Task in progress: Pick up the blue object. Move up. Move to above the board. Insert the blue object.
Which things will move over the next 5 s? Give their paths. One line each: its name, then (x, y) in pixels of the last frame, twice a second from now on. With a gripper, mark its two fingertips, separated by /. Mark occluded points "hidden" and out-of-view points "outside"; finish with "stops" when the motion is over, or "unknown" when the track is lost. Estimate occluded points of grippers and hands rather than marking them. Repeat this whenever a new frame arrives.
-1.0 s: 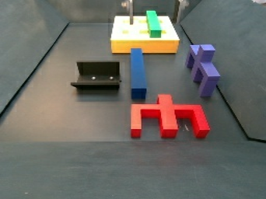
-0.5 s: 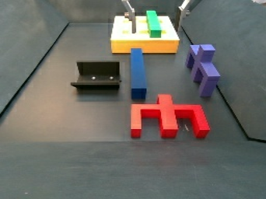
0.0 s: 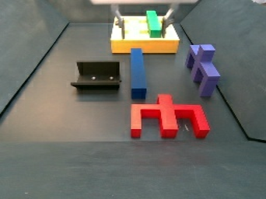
blue rectangular bar: (138, 74) (138, 74) (138, 74) (138, 74) (138, 74) (145, 73) (144, 75) (145, 74) (144, 74) (144, 58) (155, 1)
gripper: (124, 36)/(161, 35) (117, 53)/(149, 53) (121, 62)/(151, 62) (126, 69)/(154, 69) (128, 68)/(155, 68) (137, 68)/(149, 68) (135, 69)/(148, 69) (137, 68)/(149, 68) (135, 69)/(148, 69) (135, 47)/(149, 47) outside

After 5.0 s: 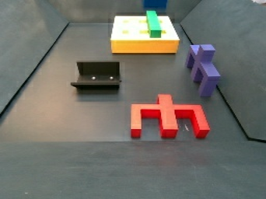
blue rectangular bar: (155, 1) hidden hidden hidden hidden (131, 1) (133, 12) (135, 17) (136, 22) (134, 23) (134, 24)
gripper: outside outside outside outside outside outside (128, 8)/(138, 8) (130, 13)/(140, 13) (131, 18)/(141, 18) (129, 19)/(139, 19) (129, 20)/(138, 19)

